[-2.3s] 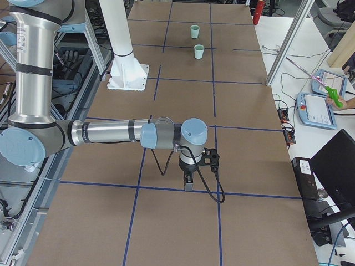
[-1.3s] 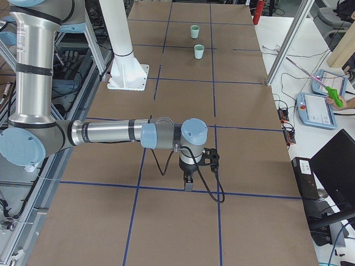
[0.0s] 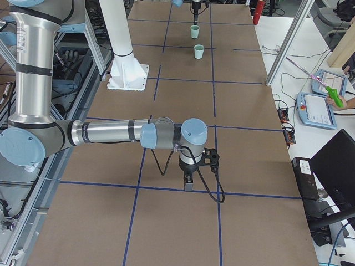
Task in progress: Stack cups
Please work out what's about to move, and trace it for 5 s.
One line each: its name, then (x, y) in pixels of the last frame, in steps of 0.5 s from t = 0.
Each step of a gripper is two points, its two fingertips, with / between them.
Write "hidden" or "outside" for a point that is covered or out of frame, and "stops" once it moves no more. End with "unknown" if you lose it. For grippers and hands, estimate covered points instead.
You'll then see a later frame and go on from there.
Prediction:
mint green cup: (195, 32) (194, 31) (194, 30) (197, 29) (202, 29) (202, 35) (201, 40) (201, 41) (200, 41) (200, 46) (199, 50)
right gripper: (195, 25)/(195, 22) (195, 26)/(195, 23) (194, 26)/(195, 24) (196, 26)/(197, 24) (201, 25)/(202, 24) (200, 31)/(201, 30) (199, 37)/(200, 36) (198, 37)/(199, 36) (198, 38)/(199, 37) (197, 36)/(200, 37) (196, 34)/(201, 38)

